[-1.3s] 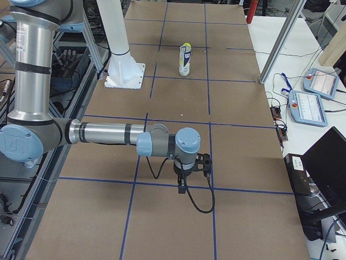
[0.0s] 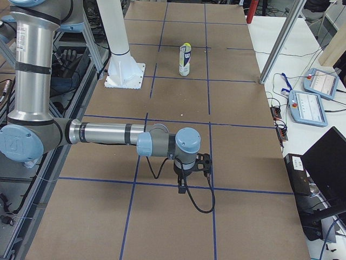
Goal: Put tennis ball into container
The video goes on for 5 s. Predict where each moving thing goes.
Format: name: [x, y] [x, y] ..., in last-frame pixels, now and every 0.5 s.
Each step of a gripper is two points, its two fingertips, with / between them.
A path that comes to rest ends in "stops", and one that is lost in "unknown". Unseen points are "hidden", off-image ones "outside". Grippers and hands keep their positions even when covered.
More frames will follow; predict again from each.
yellow tennis ball: [187, 47] [187, 47] [187, 47] [187, 47] [187, 47] [187, 47] [187, 47] [187, 42] [187, 36] [188, 33] [187, 37]
right gripper: outside outside [201, 15]/[200, 10] [195, 28]/[195, 23] [190, 41]/[189, 35] [188, 45]/[188, 40] [187, 49]/[187, 44] [187, 46]/[187, 41] [187, 41]/[187, 35] [188, 38]/[187, 32] [188, 41]/[186, 36]

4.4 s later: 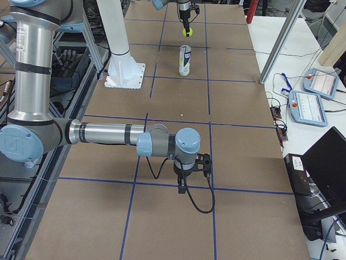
yellow tennis ball: [188, 32] [187, 36] [187, 39] [186, 44] [185, 52] stops
right gripper: [188, 37]/[187, 31] [188, 40]/[186, 35] [189, 44]/[185, 39] [189, 47]/[184, 42] [189, 47]/[183, 40] [187, 42]/[183, 36] [196, 28]/[195, 23] [202, 11]/[201, 7] outside outside outside

